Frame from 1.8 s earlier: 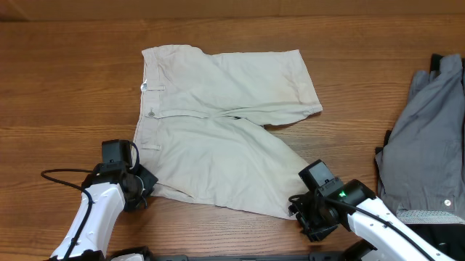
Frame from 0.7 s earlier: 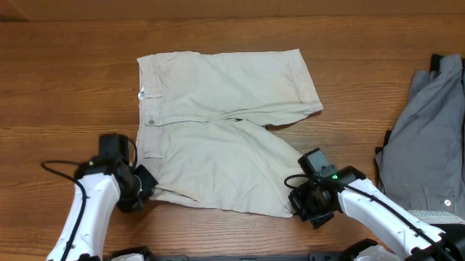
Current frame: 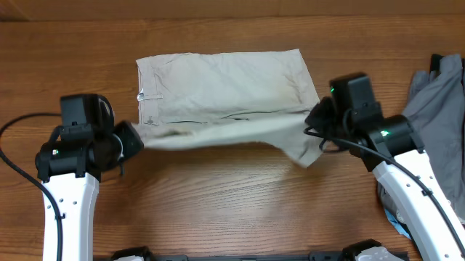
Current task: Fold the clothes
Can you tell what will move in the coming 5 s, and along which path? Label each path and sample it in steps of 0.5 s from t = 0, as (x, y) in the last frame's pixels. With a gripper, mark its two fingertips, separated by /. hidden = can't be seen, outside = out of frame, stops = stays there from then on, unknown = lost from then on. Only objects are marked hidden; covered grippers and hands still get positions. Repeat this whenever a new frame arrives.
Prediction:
beige shorts: (227, 101) (227, 95) (227, 90) (227, 91) (227, 91) (228, 91) (230, 98) (233, 110) (234, 112) stops
robot's left gripper: (133, 139)/(134, 139) (134, 92)/(134, 92) (138, 67)/(141, 65) (133, 58)/(154, 42) (170, 110)/(195, 97) (165, 111)/(194, 102) (163, 119)/(191, 111) (163, 138)/(193, 129) (130, 125)/(162, 111) (137, 126)/(165, 114) (155, 120)/(162, 117)
robot's right gripper: (316, 114)/(316, 114) (309, 68)/(309, 68) (298, 47)/(299, 48) (295, 48)/(326, 58) (298, 96)/(329, 106) (294, 108)/(322, 117) (318, 132)/(318, 132) (324, 137)/(325, 137) (335, 91)/(355, 101) (305, 101)/(325, 106) (291, 105)/(311, 109)

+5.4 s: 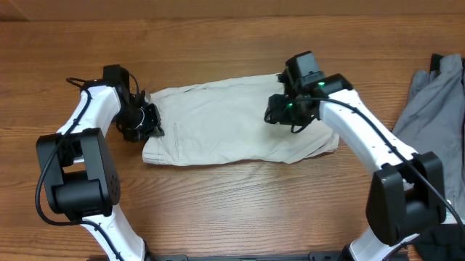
beige shorts: (239, 120) (235, 128) (227, 132) (217, 136) (229, 140) (242, 145) (253, 147) stops
robot's left gripper: (161, 134)/(162, 134) (154, 130)/(155, 129) (148, 120)/(149, 119) (146, 114)/(147, 114) (169, 115)/(170, 114) (220, 123)/(222, 123) (253, 136)/(255, 136) (260, 123)/(279, 124) (214, 91)/(238, 88) stops
robot's right gripper: (266, 117)/(282, 118) (238, 136)/(250, 135) (204, 162)/(215, 159) (217, 158)/(234, 154) (283, 140)/(304, 143) (288, 167)/(308, 170) (288, 167)/(308, 169) (294, 172)/(313, 174) (304, 122)/(330, 127) (293, 176)/(298, 177) (315, 186)/(321, 188)

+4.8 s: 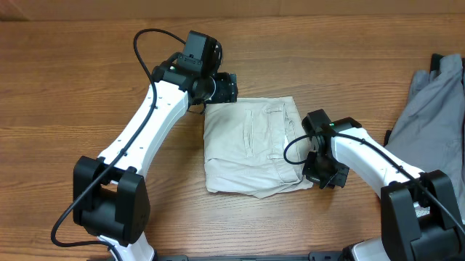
beige shorts: (255, 146) (254, 146) (255, 152) (258, 152) (262, 152) (263, 153) (252, 143) (212, 134) (156, 130) (101, 125) (73, 122)
robot's left gripper: (211, 93)/(237, 91) (214, 87)/(240, 87) (211, 120)/(227, 120) (206, 154)/(221, 153) (221, 101)/(251, 102) (231, 120)/(257, 119) (246, 124)/(246, 124) (110, 98)/(111, 98) (36, 146)/(39, 129) (44, 125)/(54, 106) (133, 131)/(150, 125)
robot's right gripper: (319, 184)/(324, 185) (304, 180)/(311, 183) (273, 182)/(284, 185) (292, 169)/(304, 174) (298, 161)/(313, 167) (298, 161)/(313, 167) (303, 162)/(318, 168) (319, 139)/(338, 146) stops

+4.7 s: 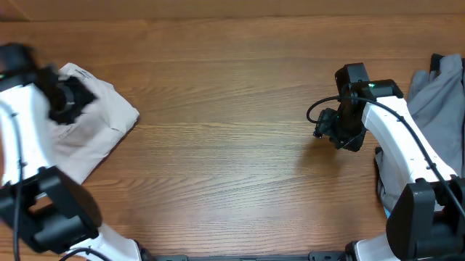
beige shorts: (78, 123) (70, 121) (65, 119) stops
robot's left gripper: (93, 112)/(107, 100) (132, 133)/(149, 128) (115, 105)/(144, 98) (132, 102)/(167, 96) (133, 133)/(171, 128) (119, 140)/(164, 138) (114, 170)/(158, 168) stops
robot's right gripper: (317, 137)/(339, 145) (318, 138)/(340, 147) (317, 138)/(340, 146) (303, 107)/(331, 114) (308, 120)/(342, 127) (336, 131)/(375, 138) (336, 144)/(375, 152) (336, 139)/(376, 146) (336, 143)/(375, 141) (328, 149)/(366, 145) (328, 149)/(366, 145)

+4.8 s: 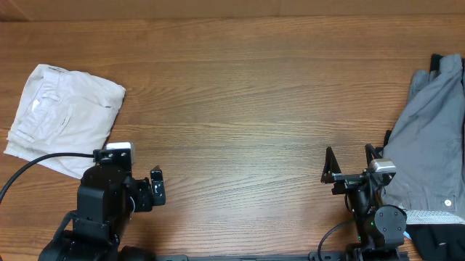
robot's left gripper: (113, 171)/(158, 169) (113, 171)/(158, 169) (109, 172)/(153, 167) (128, 158)/(166, 157) (134, 153)/(172, 156) stops

